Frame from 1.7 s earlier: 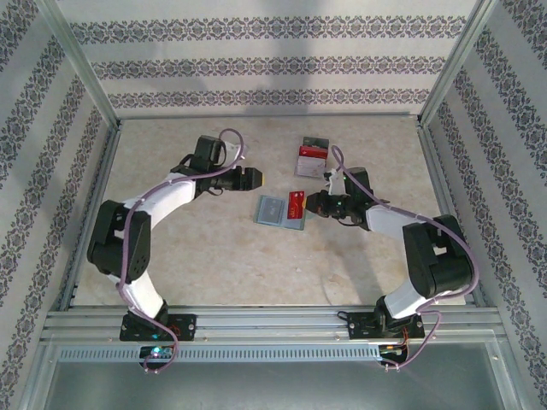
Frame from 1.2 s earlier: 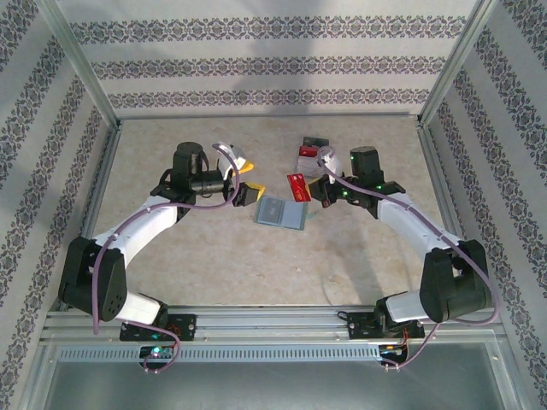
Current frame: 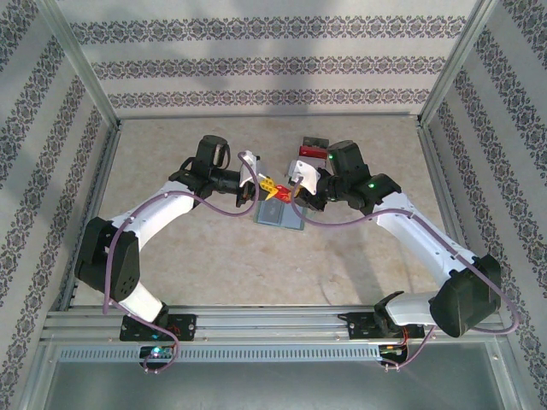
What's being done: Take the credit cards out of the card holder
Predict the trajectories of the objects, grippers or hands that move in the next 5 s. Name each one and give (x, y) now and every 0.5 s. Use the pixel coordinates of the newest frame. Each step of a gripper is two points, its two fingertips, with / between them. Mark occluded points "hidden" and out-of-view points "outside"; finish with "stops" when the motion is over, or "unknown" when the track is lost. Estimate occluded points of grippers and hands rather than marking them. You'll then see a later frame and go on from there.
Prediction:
red credit card: (283, 194) (284, 188) (284, 181) (300, 164) (310, 153) stops
robot's left gripper: (277, 191)/(277, 191) (277, 191)/(277, 191) (271, 179)/(274, 199) (240, 181)/(255, 207) (206, 186)/(233, 204) (199, 192)/(226, 208) (200, 195)/(227, 210) stops
robot's right gripper: (290, 195)/(291, 190) (286, 196)/(288, 190) (290, 187)/(290, 187) (305, 166)/(305, 166) (313, 150)/(313, 150) (313, 145)/(313, 145) (313, 151)/(313, 151) (315, 149)/(315, 149) (315, 150)/(315, 150) (314, 152)/(315, 150) (316, 154)/(318, 146)

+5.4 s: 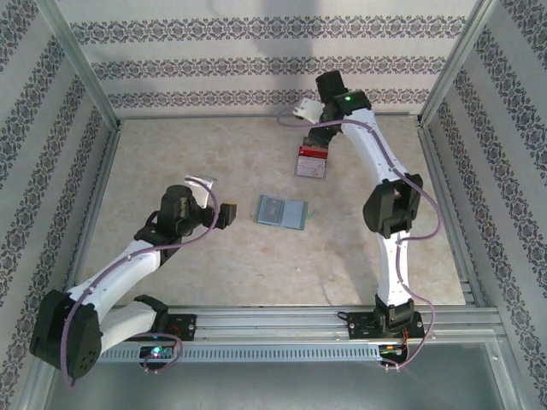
robot's left gripper: (205, 194)/(233, 204) (220, 196)/(241, 197) (249, 206)/(260, 204) (263, 213)/(271, 212) (261, 216)/(269, 215) (261, 216)/(268, 215) (266, 217)/(273, 216) (274, 213)/(281, 213) (291, 210)/(299, 210) (297, 217)/(307, 217) (297, 218)/(308, 218)
robot's right gripper: (318, 139)/(327, 123) (323, 159)/(344, 150) (336, 177)/(359, 185) (333, 180)/(355, 191) (333, 181)/(355, 192) (333, 183)/(354, 194) (325, 195)/(336, 203) (318, 200)/(329, 208) (327, 193)/(338, 201) stops

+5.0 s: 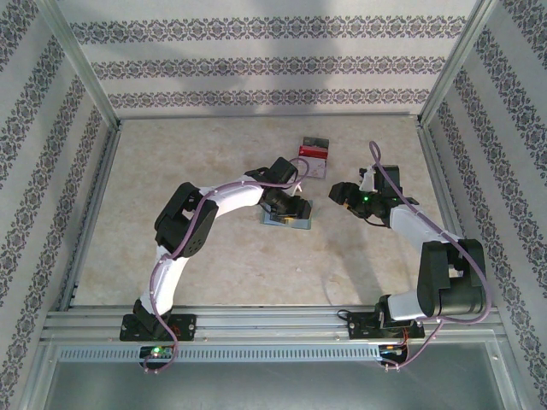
robot's left gripper: (297, 218)/(308, 218) (298, 204)/(309, 205) (265, 201)/(269, 200) (266, 203)/(267, 203) (269, 205)/(270, 205) stops
robot's right gripper: (330, 194)/(342, 202) (328, 192)/(338, 201) (313, 188)/(320, 195) (293, 197)/(300, 203) (286, 203)/(293, 208) (284, 206)/(290, 211) (282, 208)/(288, 212) (284, 212)/(289, 215) (282, 210)/(286, 213) stops

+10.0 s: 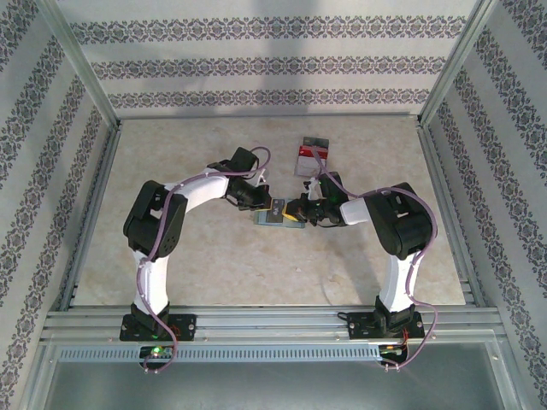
black credit card: (275, 211) (275, 211) (274, 211) (282, 211) (289, 210) (291, 208) (294, 197) (294, 193) (293, 192) (291, 191) (289, 190)
robot's left gripper: (269, 208)/(270, 208) (268, 212)/(268, 212) (267, 212)/(267, 212) (267, 212)/(267, 212) (266, 212)/(268, 212) (265, 200)/(274, 200) (255, 180)/(268, 187) (273, 163)/(275, 178) (283, 177)/(281, 190) (290, 186)/(287, 195) (288, 190)/(288, 191)
robot's right gripper: (283, 213)/(283, 213) (283, 213)/(283, 213) (284, 213)/(284, 213) (287, 213)/(288, 213) (298, 213)/(298, 213) (298, 209)/(298, 209) (304, 199)/(304, 199) (304, 190)/(304, 190) (305, 191)/(305, 191) (298, 192)/(298, 192) (299, 193)/(301, 191)

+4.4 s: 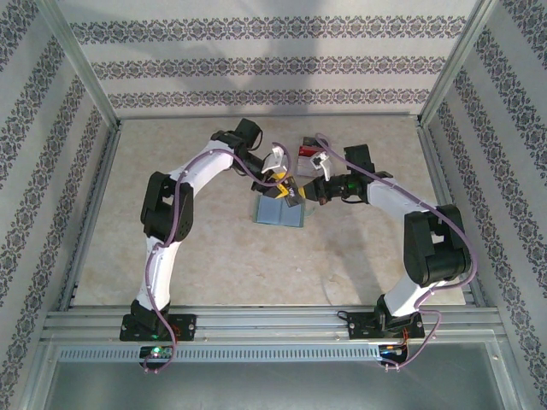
black credit card: (291, 191) (289, 190) (287, 188) (285, 187) hidden hidden hidden (308, 161) (310, 153) (313, 142) (312, 141)
robot's left gripper: (290, 183)/(287, 194) (288, 190)/(288, 191) (281, 198)/(281, 199) (279, 184)/(279, 185) (282, 187)/(282, 188) (281, 187)/(282, 188) (277, 181)/(281, 195) (249, 164)/(265, 195) (216, 160)/(240, 186) (211, 167)/(235, 189) (213, 170)/(236, 191)
robot's right gripper: (299, 191)/(299, 191) (299, 193)/(299, 192) (305, 182)/(315, 172) (301, 191)/(314, 160) (294, 197)/(298, 172) (289, 192)/(289, 184) (290, 187)/(290, 187) (308, 166)/(308, 166) (314, 148)/(314, 148) (319, 133)/(319, 133) (318, 139)/(318, 139)

